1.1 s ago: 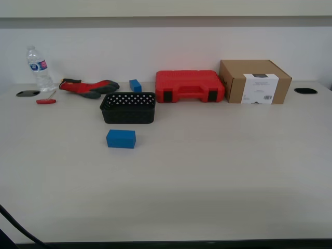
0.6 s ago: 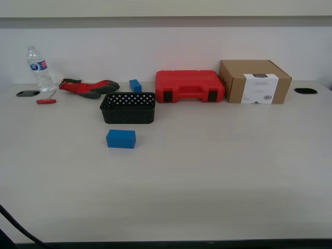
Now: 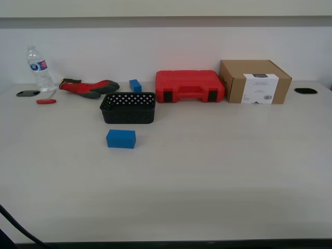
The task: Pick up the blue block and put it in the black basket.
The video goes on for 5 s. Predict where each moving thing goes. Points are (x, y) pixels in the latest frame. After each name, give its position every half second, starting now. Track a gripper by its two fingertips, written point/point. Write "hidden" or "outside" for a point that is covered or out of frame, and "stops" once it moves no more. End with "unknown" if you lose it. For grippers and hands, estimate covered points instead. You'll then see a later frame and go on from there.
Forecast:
blue block: (121, 139) (121, 139) (121, 139) (121, 139) (121, 139) (121, 139) (121, 141) (123, 132) (127, 111) (127, 101) (127, 92)
robot's left gripper: outside outside (105, 127)/(105, 127) (105, 135)/(106, 137) (118, 128)/(125, 147) (119, 131)/(122, 145) (121, 139)/(124, 156) (121, 146)/(123, 154) (138, 80)/(141, 87) (125, 95)/(129, 101) (127, 92)/(133, 98)

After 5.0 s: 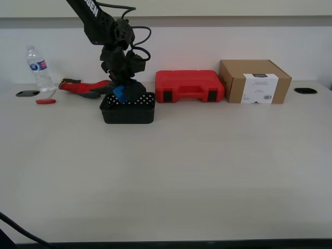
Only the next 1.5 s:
blue block: (127, 92) (129, 97) (131, 103) (133, 106)
robot's left gripper: (127, 92)/(133, 98) (127, 95)/(129, 96) (129, 89)/(129, 89) (130, 88)/(130, 88)

